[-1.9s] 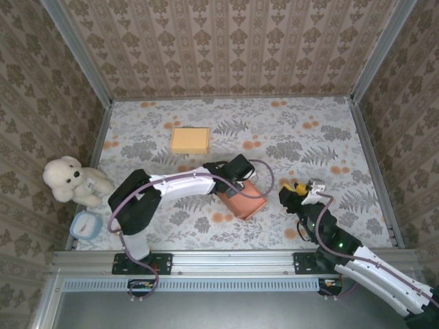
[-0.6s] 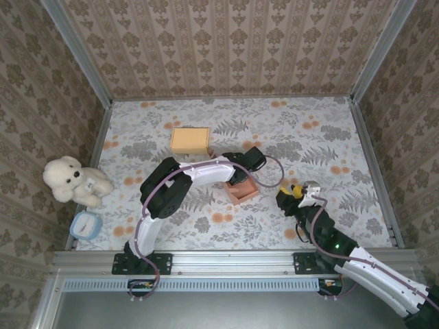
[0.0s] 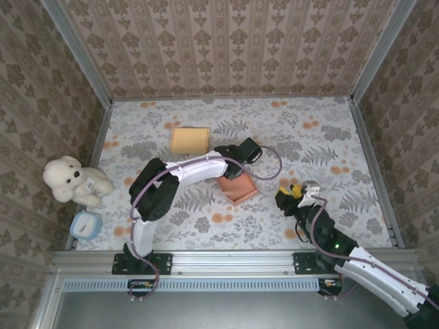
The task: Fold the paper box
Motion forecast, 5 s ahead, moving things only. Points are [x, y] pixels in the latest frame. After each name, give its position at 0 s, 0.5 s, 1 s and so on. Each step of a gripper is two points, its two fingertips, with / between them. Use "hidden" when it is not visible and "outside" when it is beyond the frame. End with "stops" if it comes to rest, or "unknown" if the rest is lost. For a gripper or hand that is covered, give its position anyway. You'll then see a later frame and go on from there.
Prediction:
salmon pink paper box: [236, 182] [237, 182] [237, 182] [237, 182] [235, 184] [230, 187] [225, 182] [221, 173] [219, 178] [220, 185] [221, 186]
robot's left gripper: [228, 158]/[232, 166] [223, 139]/[233, 148] [198, 148]/[214, 146] [208, 165]/[222, 160] [215, 168]/[222, 166] [214, 163]/[214, 163] [213, 151]/[213, 151] [216, 159]/[216, 159] [217, 165]/[218, 165] [221, 169]/[221, 169] [221, 170]/[221, 171]
robot's right gripper: [279, 188]/[290, 186] [279, 188]/[291, 186] [274, 190]/[287, 188] [264, 188]/[278, 186] [264, 187]/[277, 184] [266, 182]/[281, 180] [267, 159]/[285, 150] [251, 158]/[257, 145] [247, 171]/[249, 156] [239, 177]/[239, 163] [236, 181]/[235, 170]

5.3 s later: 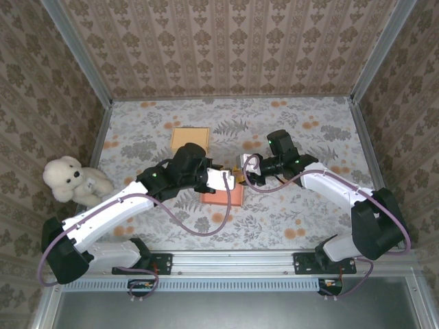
robot's left gripper: [224, 173]/[224, 173] [225, 173]/[225, 173] [221, 148]/[226, 157] [162, 152]/[178, 144] [192, 171]/[205, 160] [203, 175]/[215, 164] [207, 180]/[217, 172] [203, 188]/[214, 181] [197, 190]/[209, 183] [192, 192]/[203, 185] [186, 194]/[200, 187]
robot's right gripper: [233, 180]/[233, 172] [234, 177]/[234, 175] [234, 174]/[234, 173] [235, 174]/[235, 172] [235, 174]/[235, 173] [237, 176]/[237, 175] [241, 184]/[241, 176] [254, 183]/[255, 170] [251, 158]/[264, 153] [238, 184]/[252, 183] [235, 191]/[249, 189]

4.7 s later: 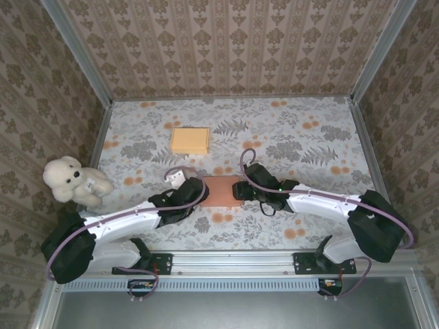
robot's left gripper: [190, 193]/[202, 186] [183, 195]/[198, 187] [186, 202]/[203, 192] [187, 207]/[205, 194] [189, 207]/[205, 195] [190, 207]/[206, 195] [194, 208]/[209, 196] [201, 206]/[216, 194] [201, 207]/[217, 196] [203, 211]/[219, 199] [205, 210]/[221, 198]
robot's right gripper: [236, 189]/[251, 187] [235, 192]/[249, 190] [233, 194]/[247, 191] [232, 195]/[246, 192] [232, 195]/[246, 193] stops

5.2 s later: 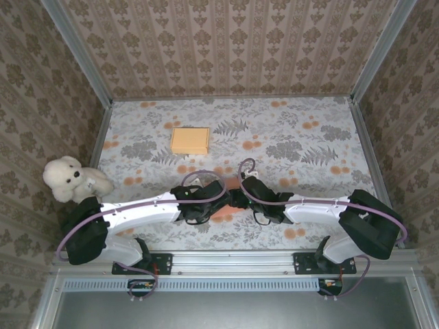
robot's left gripper: [204, 211]/[221, 199] [205, 210]/[221, 198] [200, 198]/[215, 186] [201, 198]/[216, 186] [200, 198]/[215, 185] [202, 202]/[218, 189] [195, 206]/[211, 193] [198, 206]/[214, 193] [203, 208]/[218, 197] [199, 211]/[213, 200] [198, 208]/[210, 198]

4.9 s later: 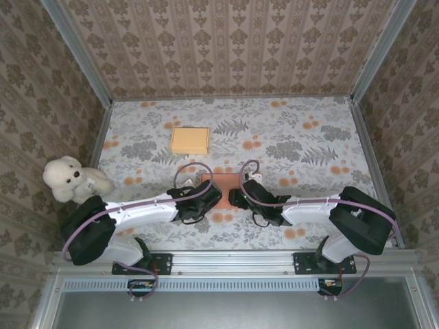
robot's left gripper: [200, 208]/[211, 198] [192, 206]/[208, 197] [188, 196]/[204, 185] [196, 203]/[211, 193] [202, 205]/[216, 196] [200, 204]/[213, 194] stops

